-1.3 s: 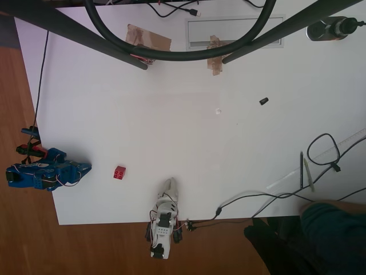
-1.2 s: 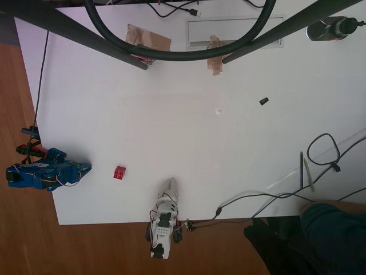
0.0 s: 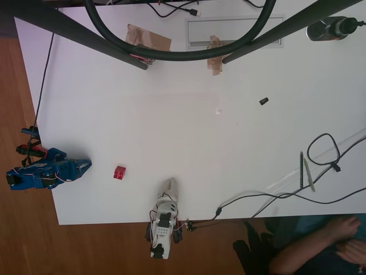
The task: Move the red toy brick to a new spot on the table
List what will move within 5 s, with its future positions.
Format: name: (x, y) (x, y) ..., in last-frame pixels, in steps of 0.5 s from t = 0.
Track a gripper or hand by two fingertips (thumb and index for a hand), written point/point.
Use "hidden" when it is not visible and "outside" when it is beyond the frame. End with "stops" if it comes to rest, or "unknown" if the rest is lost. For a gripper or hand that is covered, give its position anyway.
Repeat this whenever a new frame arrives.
red toy brick: (120, 172) (120, 172) (120, 172) (120, 172) (120, 172) (120, 172) (120, 172) (124, 172) (129, 172) (135, 170) (141, 164)
hand on the left: (356, 231)/(359, 223) (347, 240)/(347, 233) (341, 242)/(340, 234) (339, 240)/(336, 232) (333, 243)/(331, 234) (332, 243)/(329, 234) (335, 260)/(337, 253) (323, 259)/(321, 246) (311, 258)/(305, 239) (304, 256)/(296, 234) (304, 252)/(296, 231)
hand on the right: (337, 253)/(337, 245) (345, 245)/(353, 236) (346, 241)/(362, 230) (341, 244)/(351, 231) (336, 233)/(342, 222) (342, 239)/(346, 228) (332, 261)/(337, 239) outside outside outside outside
gripper: (93, 162)/(93, 162) (93, 165)/(93, 165) (91, 165)/(91, 165) (101, 169)/(101, 168) (111, 174)/(111, 164) (117, 186)/(120, 168) (120, 183)/(124, 167) (123, 181)/(125, 175) (132, 182)/(134, 175) (142, 174)/(144, 167) (150, 167)/(152, 161)

